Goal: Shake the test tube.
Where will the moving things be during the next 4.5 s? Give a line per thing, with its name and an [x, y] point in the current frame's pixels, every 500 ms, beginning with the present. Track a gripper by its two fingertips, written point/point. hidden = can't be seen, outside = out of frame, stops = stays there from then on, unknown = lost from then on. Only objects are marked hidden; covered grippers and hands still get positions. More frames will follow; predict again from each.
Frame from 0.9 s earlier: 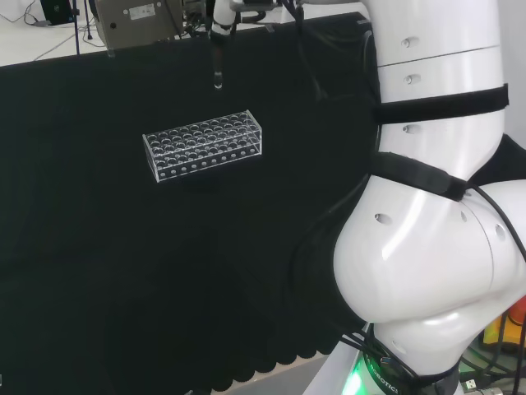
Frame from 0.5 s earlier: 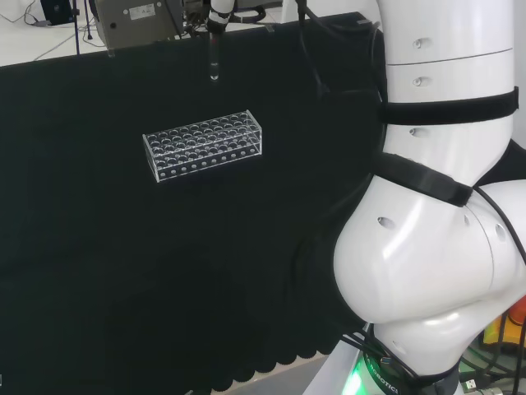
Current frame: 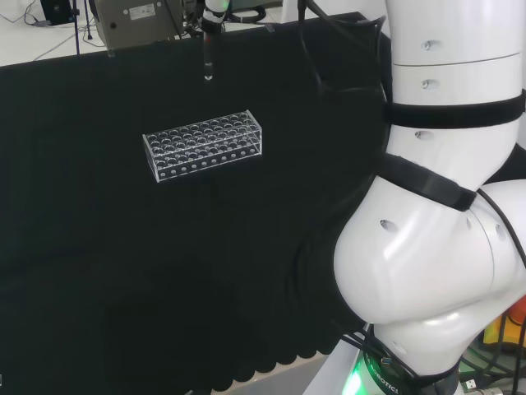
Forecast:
glass test tube: [209, 52] [210, 53] [211, 54] [258, 51] [287, 41] [243, 53] [221, 55] [198, 57] [218, 57] [245, 57]
robot gripper: [210, 34]/[209, 26] [211, 35]/[209, 28] [211, 36]/[209, 29] [256, 33]/[254, 26] [284, 24]/[282, 16] [242, 35]/[240, 27] [219, 37]/[217, 30] [196, 39]/[195, 32] [216, 39]/[214, 32] [242, 39]/[240, 31]

